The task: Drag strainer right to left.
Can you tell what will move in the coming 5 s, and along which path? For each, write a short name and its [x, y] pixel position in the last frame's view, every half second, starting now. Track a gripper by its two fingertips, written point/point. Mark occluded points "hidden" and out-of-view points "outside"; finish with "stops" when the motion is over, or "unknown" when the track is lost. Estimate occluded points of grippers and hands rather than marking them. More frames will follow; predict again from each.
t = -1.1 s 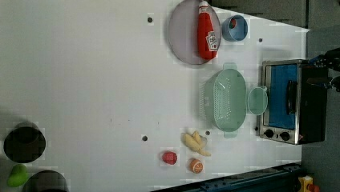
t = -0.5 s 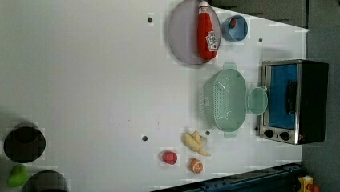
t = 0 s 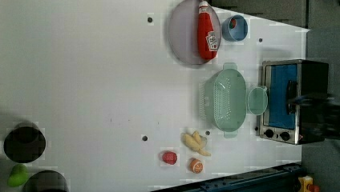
green oval strainer: [225, 100] [225, 100] [225, 100] [224, 100] [222, 100] [213, 104] [199, 103] [182, 103] [166, 102] [152, 104] [139, 105]
black two-finger gripper: [288, 101]/[299, 126] [241, 103]/[250, 125] [227, 95]/[232, 117] [215, 96]/[219, 118] [212, 94]/[213, 116] [202, 96]/[202, 120] [185, 94]/[184, 119] [165, 94]/[164, 121] [149, 92]/[149, 120] [133, 94]/[132, 122] [119, 95]/[118, 124]

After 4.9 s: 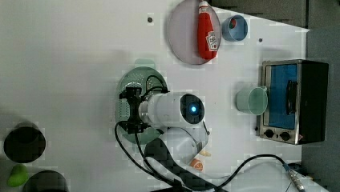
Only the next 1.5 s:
green oval strainer: [141, 105] [134, 105] stops
black two-finger gripper: [121, 95]/[120, 124] [114, 93]/[114, 123] [138, 93]/[147, 122] [216, 68]/[230, 97]

